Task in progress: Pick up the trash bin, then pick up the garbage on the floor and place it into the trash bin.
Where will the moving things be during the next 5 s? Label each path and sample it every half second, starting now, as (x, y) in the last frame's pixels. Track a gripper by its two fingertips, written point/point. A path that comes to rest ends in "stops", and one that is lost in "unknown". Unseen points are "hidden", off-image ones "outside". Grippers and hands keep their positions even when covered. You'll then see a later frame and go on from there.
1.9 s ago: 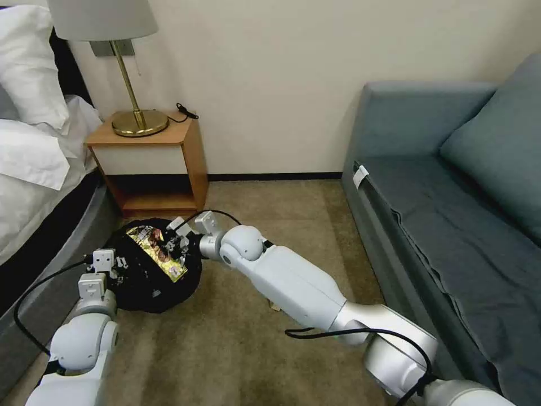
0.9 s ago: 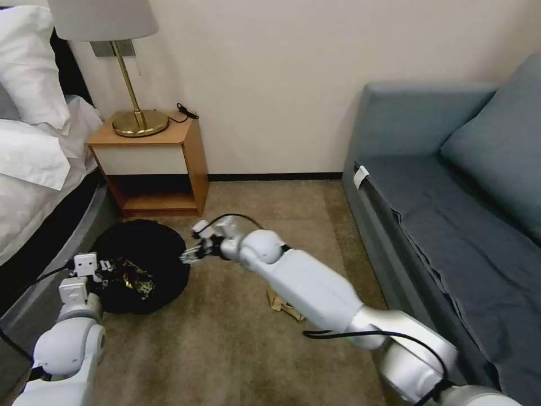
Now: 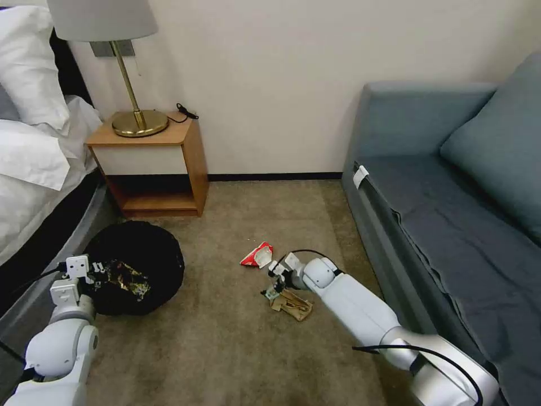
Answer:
crumpled brown paper bag: (289, 302) (289, 302) (290, 301) (288, 298) (263, 261) (238, 225) (195, 236) (152, 247) (132, 255) (129, 262) (143, 273)
robot's right gripper: (278, 273)/(263, 293) (289, 283)/(275, 303) (291, 290)/(280, 305) (287, 295)/(283, 299) (274, 276)/(274, 276) (234, 224)/(233, 224) (147, 239)/(147, 239) (137, 247)/(137, 248) (142, 243)/(128, 255) (150, 240)/(123, 263) (157, 232)/(131, 258)

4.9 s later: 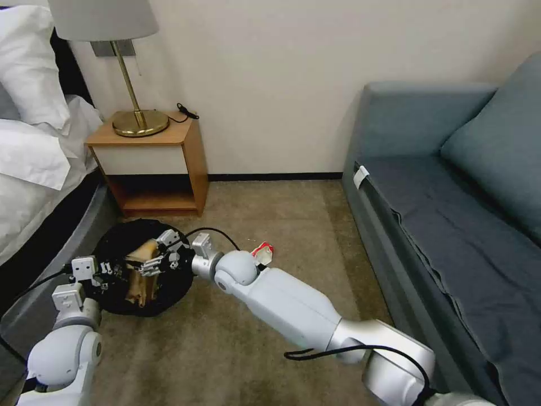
trash bin with black liner: (142, 268) (137, 268) (124, 266) (120, 267) (122, 268) (124, 269) (126, 269) (128, 270) stops
gold and black snack wrapper: (138, 277) (133, 277) (120, 273) (115, 273) (116, 275) (118, 275) (119, 275) (121, 276) (122, 277) stops
crumpled brown paper bag: (143, 271) (143, 277) (132, 274) (128, 274) (130, 276) (131, 277) (132, 277) (134, 278) stops
red and white snack wrapper: (258, 255) (258, 255) (258, 255) (258, 255) (258, 255) (258, 256) (257, 259) (257, 264) (257, 270) (257, 277) (257, 284)
robot's left gripper: (102, 255)/(104, 255) (94, 255)/(96, 255) (76, 255)/(78, 254) (76, 254)/(78, 253) (79, 256)/(81, 255) (82, 258)/(84, 257) (85, 257)/(87, 257) (86, 258)/(88, 258) stops
robot's right gripper: (156, 237)/(129, 262) (167, 220)/(141, 245) (244, 220)/(219, 230) (263, 234)/(240, 243) (264, 244)/(242, 254) (265, 245)/(242, 254) (267, 251)/(244, 260) (266, 253)/(243, 263) (266, 256)/(244, 266) (269, 260)/(246, 270) (277, 268)/(254, 278)

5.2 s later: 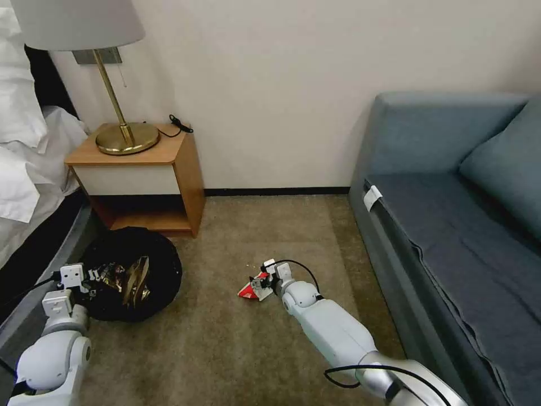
gold and black snack wrapper: (123, 281) (124, 281) (125, 282) (125, 282) (124, 282) (123, 282) (122, 281) (123, 274) (126, 272) (130, 271) (132, 274)
crumpled brown paper bag: (136, 282) (136, 282) (137, 282) (137, 282) (136, 283) (136, 283) (134, 282) (135, 276) (138, 273) (144, 269) (150, 272)
red and white snack wrapper: (257, 286) (257, 288) (258, 289) (260, 287) (259, 287) (258, 288) (255, 274) (225, 228) (166, 231) (147, 258) (156, 274)
robot's left gripper: (89, 262)/(91, 262) (89, 264)/(90, 264) (90, 265)/(92, 264) (91, 263)/(93, 263) (89, 263)/(91, 263) (89, 265)/(91, 264) (88, 263)/(90, 262) (88, 257)/(90, 256) (89, 253)/(91, 253) (96, 253)/(98, 253) (99, 257)/(101, 256)
robot's right gripper: (274, 269)/(251, 279) (273, 277)/(250, 288) (275, 284)/(252, 296) (270, 289)/(255, 297) (262, 292)/(259, 294) (261, 291)/(261, 291) (258, 276)/(258, 276) (237, 235)/(237, 235) (171, 239)/(170, 239) (162, 262)/(162, 262) (163, 260)/(153, 266)

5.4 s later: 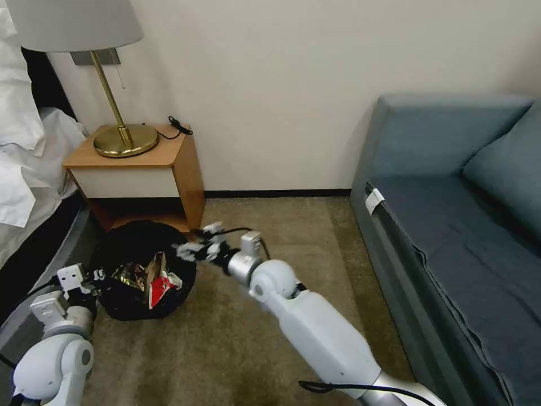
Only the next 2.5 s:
trash bin with black liner: (143, 271) (139, 278) (134, 286) (132, 291) stops
gold and black snack wrapper: (134, 277) (133, 285) (132, 294) (131, 299) stops
crumpled brown paper bag: (155, 275) (148, 282) (141, 289) (136, 294) stops
red and white snack wrapper: (164, 288) (159, 286) (154, 285) stops
robot's left gripper: (99, 263)/(101, 262) (89, 283)/(90, 282) (93, 295)/(94, 294) (81, 301)/(95, 290) (39, 300)/(81, 280) (62, 255)/(109, 248)
robot's right gripper: (189, 235)/(165, 245) (249, 212)/(223, 215) (254, 224)/(230, 228) (253, 231)/(228, 235) (260, 230)/(235, 232) (270, 239)/(244, 238)

